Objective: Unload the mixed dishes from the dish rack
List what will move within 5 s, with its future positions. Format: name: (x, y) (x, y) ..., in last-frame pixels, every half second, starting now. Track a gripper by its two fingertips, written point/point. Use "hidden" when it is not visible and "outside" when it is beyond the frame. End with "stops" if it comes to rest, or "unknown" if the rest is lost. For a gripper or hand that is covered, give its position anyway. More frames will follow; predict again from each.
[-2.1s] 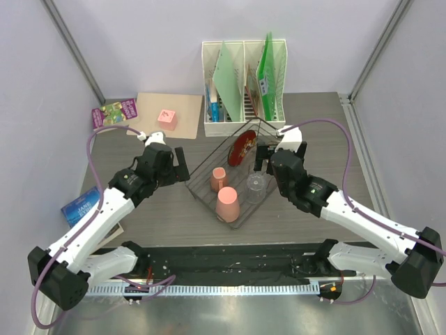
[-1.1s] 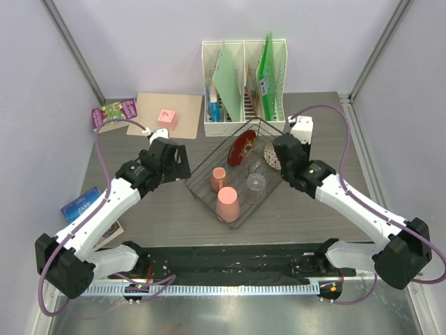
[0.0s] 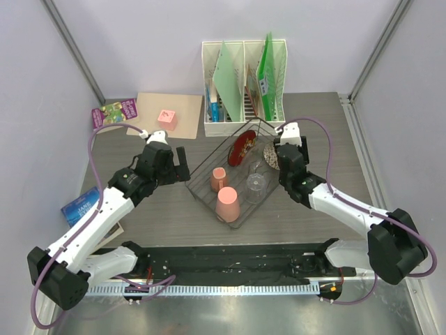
patterned bowl: (277, 156) (277, 156) (277, 156) hidden hidden hidden (256, 130) (226, 153) (215, 161) (212, 160) (202, 159)
robot's left gripper: (163, 175)/(188, 171) (163, 175)/(188, 172) (163, 176)/(189, 173) (164, 177)/(189, 173) (164, 177)/(189, 173) (164, 177)/(189, 173) (162, 171)/(187, 167) (171, 153)/(195, 152) (188, 155)/(205, 155) (197, 158)/(198, 158) (191, 160)/(192, 160)
robot's right gripper: (288, 147)/(302, 146) (282, 153)/(293, 151) (290, 153)/(295, 152) (293, 151)/(294, 150) (298, 148)/(299, 147) (301, 141)/(302, 141) (267, 130)/(268, 130) (234, 159)/(235, 159) (226, 161)/(227, 161) (226, 160)/(227, 160) (220, 152)/(243, 151)

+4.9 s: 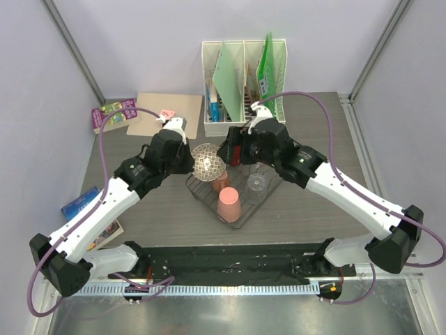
patterned bowl: (208, 162) (165, 142) (147, 144) (150, 146) stops
tall pink cup: (229, 205) (229, 205) (229, 205) (229, 205) (229, 205) (229, 205) (229, 205) (230, 200) (230, 179) (231, 164) (216, 164)
robot's left gripper: (193, 160)/(193, 160) (132, 144)/(132, 143) (138, 154)/(138, 154) (142, 157)/(144, 155) (126, 152)/(141, 132) (146, 172)/(167, 158) (144, 186)/(166, 173) (144, 187)/(166, 174) (145, 186)/(166, 172) (183, 164)/(191, 157) (196, 160)/(197, 157)
robot's right gripper: (219, 153)/(240, 151) (257, 146)/(282, 148) (265, 156)/(289, 157) (260, 158)/(285, 159) (253, 161)/(278, 159) (231, 189)/(253, 178) (221, 203)/(242, 189) (223, 200)/(238, 190) (232, 172)/(249, 164) (241, 156)/(251, 157) (227, 154)/(229, 155)

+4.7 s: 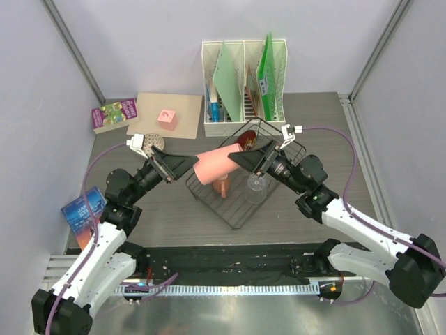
tall pink cup: (218, 163) (214, 164) (207, 163) (173, 161) (125, 158) (115, 158) (117, 159) (113, 159) stops
robot's left gripper: (194, 161)/(197, 157) (196, 160)/(197, 159) (201, 164)/(201, 164) (164, 148)/(165, 148) (121, 153)/(122, 153) (120, 149)/(121, 148) (127, 151)/(130, 149) (118, 146)/(128, 138) (102, 137)/(118, 122) (139, 157)/(160, 145) (137, 170)/(159, 158)
robot's right gripper: (230, 154)/(234, 155) (224, 155)/(227, 156) (221, 158)/(224, 160) (252, 155)/(273, 158) (258, 165)/(280, 168) (258, 167)/(280, 169) (257, 167)/(279, 169) (255, 168)/(278, 170) (244, 172)/(266, 170) (216, 183)/(237, 174) (211, 183)/(232, 175)

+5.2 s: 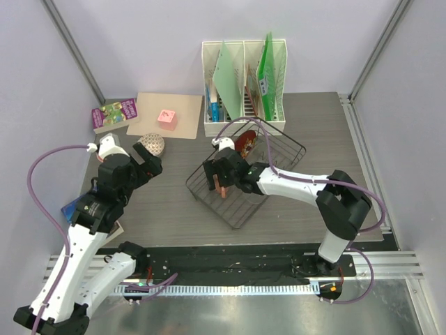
pink mug with handle: (221, 181) (221, 181) (220, 171) (236, 161) (228, 159) (222, 160) (214, 166) (159, 177) (145, 181) (145, 174) (144, 173)
robot's left gripper: (137, 171)/(159, 158) (138, 174)/(160, 162) (143, 173)/(164, 161) (183, 161)/(194, 154) (206, 158)/(209, 156) (220, 163)/(221, 163) (219, 164)/(219, 164) (161, 169)/(162, 169) (153, 179)/(154, 179) (152, 171)/(153, 170) (143, 170)/(159, 161)
robot's right gripper: (209, 182)/(229, 174) (213, 181)/(228, 175) (214, 165)/(230, 160) (235, 154)/(243, 154) (227, 151)/(228, 152) (224, 152)/(224, 154) (221, 152)/(230, 155) (251, 156)/(273, 159) (252, 162)/(274, 165) (252, 166)/(274, 168) (251, 166)/(273, 168)

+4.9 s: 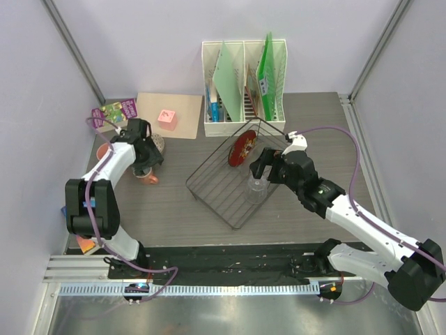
clear drinking glass: (256, 188) (256, 188) (256, 188) (256, 187) (242, 179) (226, 177) (220, 177) (209, 168) hidden (181, 147) (178, 157)
robot's left gripper: (145, 172)/(159, 164) (144, 159)/(163, 148) (168, 173)/(190, 168) (163, 177)/(185, 172) (172, 173)/(191, 168) (205, 175)/(213, 175) (212, 174)/(213, 174) (211, 170)/(211, 170) (177, 132)/(178, 132) (188, 139)/(189, 139) (186, 158)/(187, 158)
robot's right gripper: (251, 166)/(274, 168) (251, 169)/(274, 169) (243, 184)/(267, 178) (248, 184)/(266, 180) (242, 167)/(257, 164) (225, 173)/(233, 169) (222, 171)/(228, 167) (220, 168)/(233, 165) (246, 168)/(267, 167) (253, 168)/(275, 167) (253, 171)/(274, 170)

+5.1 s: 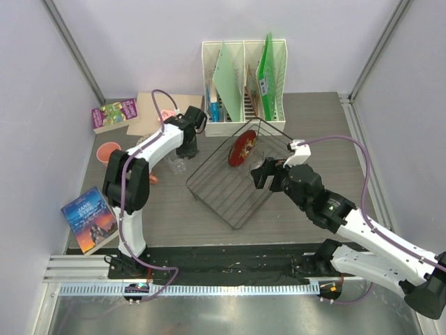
red floral plate: (242, 148) (242, 148) (242, 148) hidden (242, 148) (241, 148) hidden hidden hidden (228, 141) (245, 163)
robot's left gripper: (185, 158)/(189, 158) (172, 146)/(192, 144) (204, 127)/(227, 133) (223, 143)/(237, 152) (229, 150)/(235, 153) (230, 150)/(230, 150) (225, 150)/(226, 150) (225, 143)/(225, 143) (220, 130)/(220, 130) (202, 127)/(203, 127) (229, 146)/(229, 146)
robot's right gripper: (252, 171)/(274, 170) (253, 171)/(275, 170) (257, 168)/(281, 167) (268, 165)/(292, 165) (269, 166)/(293, 167) (270, 167)/(294, 168) (271, 169)/(295, 170) (272, 169)/(296, 170) (272, 169)/(297, 170) (271, 162)/(295, 165) (261, 156)/(281, 160)

